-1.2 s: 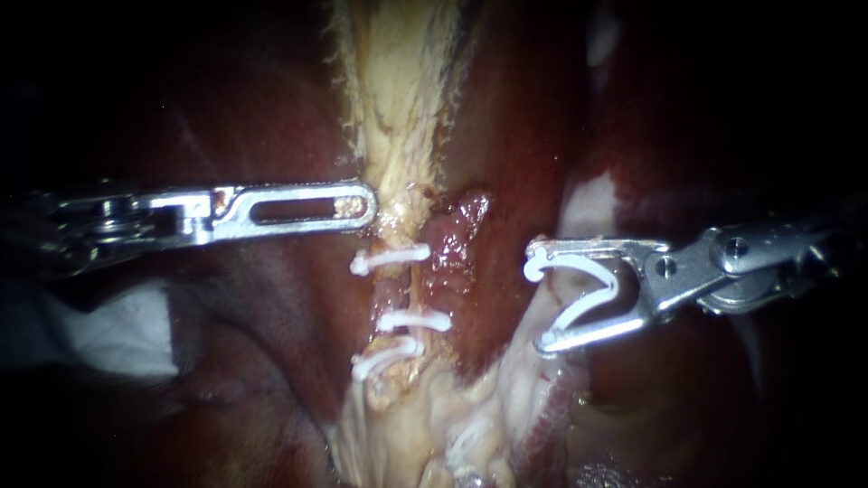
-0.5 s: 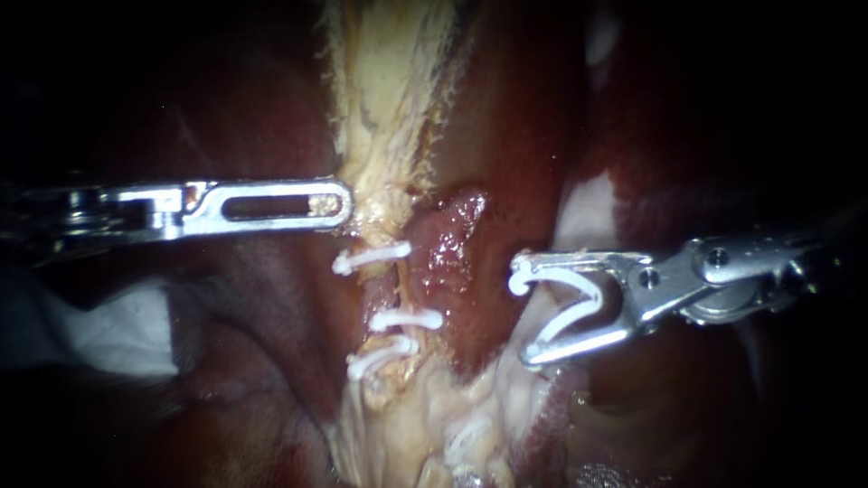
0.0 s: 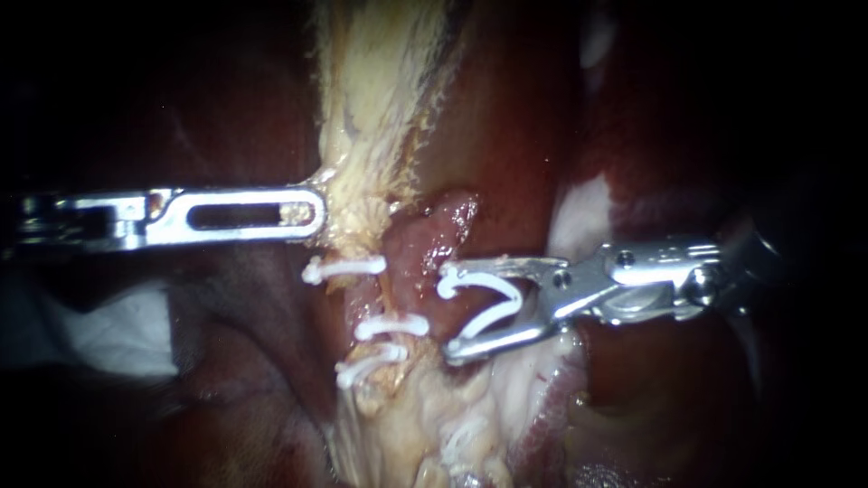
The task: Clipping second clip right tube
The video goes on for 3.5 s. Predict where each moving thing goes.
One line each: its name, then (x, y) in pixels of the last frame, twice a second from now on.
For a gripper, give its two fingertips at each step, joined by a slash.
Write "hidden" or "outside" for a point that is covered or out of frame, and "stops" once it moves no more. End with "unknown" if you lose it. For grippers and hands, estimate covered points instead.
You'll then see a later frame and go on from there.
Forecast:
white surgical clip: (483, 301) (448, 294) (420, 296) (397, 313) (379, 322) (373, 330) stops
right gripper: (443, 270)/(449, 357) (413, 264)/(414, 345) (387, 265)/(383, 343) (365, 284)/(359, 364) (343, 296)/(338, 375) (336, 307)/(332, 383) (339, 322)/(339, 364) (340, 329)/(341, 351)

